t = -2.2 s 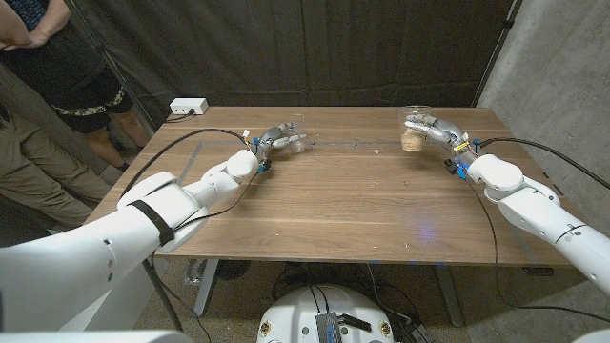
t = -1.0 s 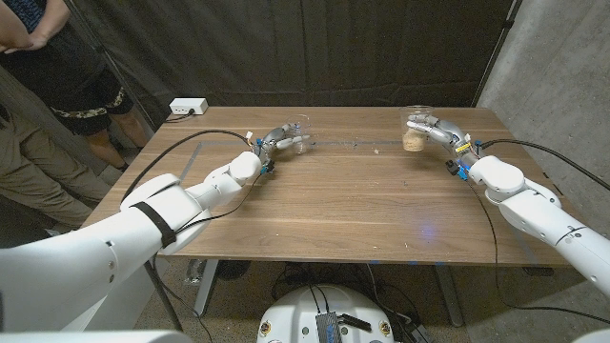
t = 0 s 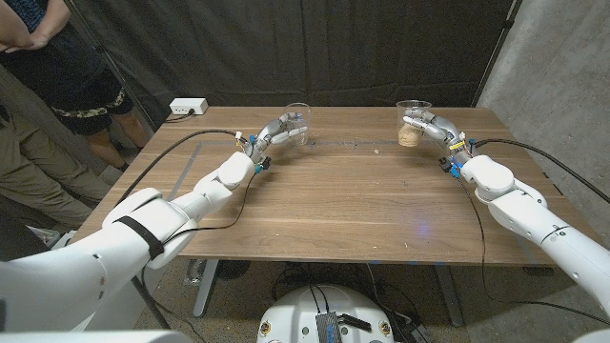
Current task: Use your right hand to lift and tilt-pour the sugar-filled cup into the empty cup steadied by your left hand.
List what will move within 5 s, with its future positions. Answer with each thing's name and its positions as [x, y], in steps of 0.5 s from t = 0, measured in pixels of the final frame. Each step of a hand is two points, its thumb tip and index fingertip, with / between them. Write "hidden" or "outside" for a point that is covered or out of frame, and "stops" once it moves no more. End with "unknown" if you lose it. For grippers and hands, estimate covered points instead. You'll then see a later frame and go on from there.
clear plastic cup: [298, 124] [298, 122] [297, 121] [299, 121] [300, 122] [302, 123] [304, 124] [306, 125] [307, 126] stops
clear plastic cup: [412, 123] [411, 122] [412, 121] [414, 118] [416, 110] [418, 100] [420, 89] [417, 80] [410, 75] [404, 69] [395, 67]
left robot hand: [308, 129]/[300, 115] [308, 126]/[301, 113] [307, 124]/[300, 112] [309, 124]/[303, 112] [310, 124]/[304, 113] [312, 125]/[306, 115] [314, 126]/[308, 116] [315, 127]/[310, 117] [317, 128]/[311, 117] stops
right robot hand: [403, 118]/[406, 112] [402, 117]/[405, 111] [403, 115]/[406, 111] [405, 112]/[409, 108] [407, 103]/[411, 98] [410, 94]/[413, 89] [411, 82]/[414, 78] [408, 73]/[410, 69] [402, 67]/[402, 64] [395, 61]/[394, 58] [387, 60]/[384, 57]

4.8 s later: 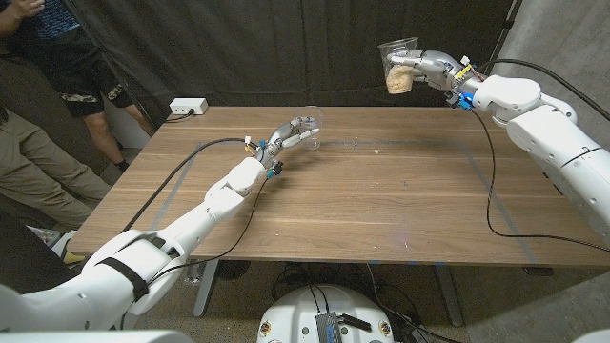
clear plastic cup: [310, 128] [311, 129] [312, 130] [313, 131] [314, 133] [315, 134] [315, 134] [316, 134] [318, 135] stops
clear plastic cup: [398, 67] [389, 68] [380, 74] [373, 80] [367, 86] [363, 91] [360, 96] [355, 99] [354, 102] [354, 104] [355, 107]
left robot hand: [318, 130]/[315, 119] [320, 131]/[315, 121] [321, 132]/[316, 122] [322, 133]/[318, 123] [323, 134]/[319, 124] [325, 136]/[321, 126] [325, 137]/[321, 127] [326, 137]/[322, 127] [327, 137]/[324, 127] stops
right robot hand: [391, 59]/[388, 56] [381, 62]/[377, 59] [371, 68]/[367, 65] [364, 75]/[360, 72] [358, 82]/[353, 80] [355, 89]/[351, 86] [352, 95]/[347, 92] [348, 99]/[343, 97] [346, 103]/[341, 100] [346, 106]/[341, 103] [346, 110]/[341, 107]

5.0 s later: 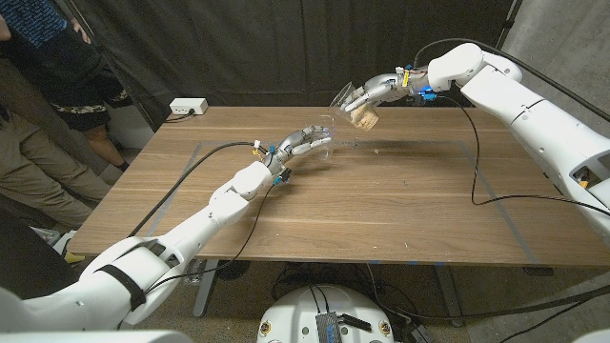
clear plastic cup: [322, 136] [324, 138] [326, 141] [327, 143] [326, 143] [327, 143] [327, 144] [328, 145] stops
clear plastic cup: [355, 107] [356, 111] [356, 114] [355, 115] [352, 112] [351, 112] [350, 114] [351, 115] [352, 117] [354, 118] [357, 119]
left robot hand: [331, 139]/[328, 129] [333, 141]/[330, 131] [335, 144]/[332, 133] [335, 146]/[333, 135] [334, 145]/[332, 134] [334, 146]/[333, 135] [334, 146]/[333, 136] [335, 147]/[334, 137] stops
right robot hand: [346, 110]/[341, 107] [347, 115]/[342, 111] [347, 119]/[342, 116] [345, 120]/[340, 116] [343, 119]/[338, 115] [342, 120]/[337, 115] [342, 121]/[337, 117] [343, 123]/[338, 118] [345, 126]/[340, 120] [347, 128]/[342, 122] [350, 129]/[344, 123]

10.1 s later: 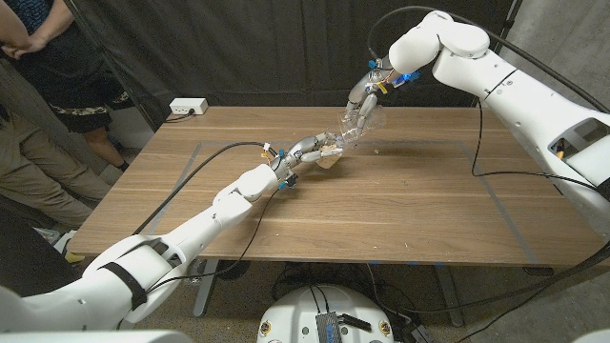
clear plastic cup: [361, 123] [361, 124] [362, 124] [362, 120] [362, 116] [361, 113] [360, 109] [360, 104] [363, 100] [366, 96] [371, 92]
right robot hand: [358, 134]/[348, 125] [359, 135]/[349, 126] [359, 134]/[349, 125] [358, 131]/[348, 123] [356, 128]/[347, 119] [354, 124]/[347, 115] [351, 119]/[346, 111] [350, 114]/[347, 106] [352, 107]/[350, 100] [356, 102]/[354, 96] [358, 96]/[358, 91]

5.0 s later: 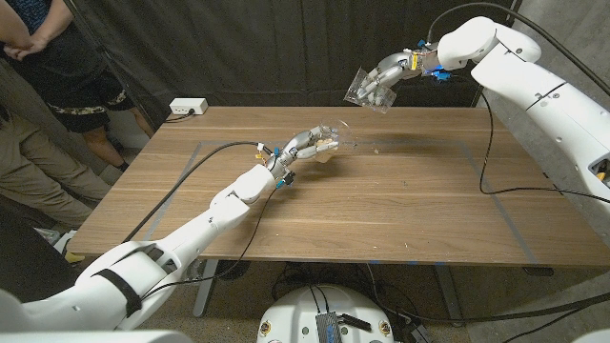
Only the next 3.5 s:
clear plastic cup: [331, 140] [330, 139] [329, 138] [326, 136] [323, 131] [321, 127] [319, 124] [317, 122]
clear plastic cup: [371, 92] [375, 89] [378, 87] [383, 84] [389, 82] [393, 82] [398, 82] [400, 82]
left robot hand: [338, 143]/[336, 131] [337, 142]/[335, 129] [336, 141]/[335, 128] [335, 140]/[333, 126] [332, 136]/[330, 123] [329, 133]/[327, 120] [327, 129]/[324, 116] [326, 127]/[322, 114]
right robot hand: [358, 96]/[358, 91] [362, 91]/[362, 87] [366, 90]/[366, 85] [371, 86]/[372, 80] [376, 83]/[377, 77] [381, 81]/[383, 76] [386, 80]/[389, 74] [389, 79]/[393, 73]

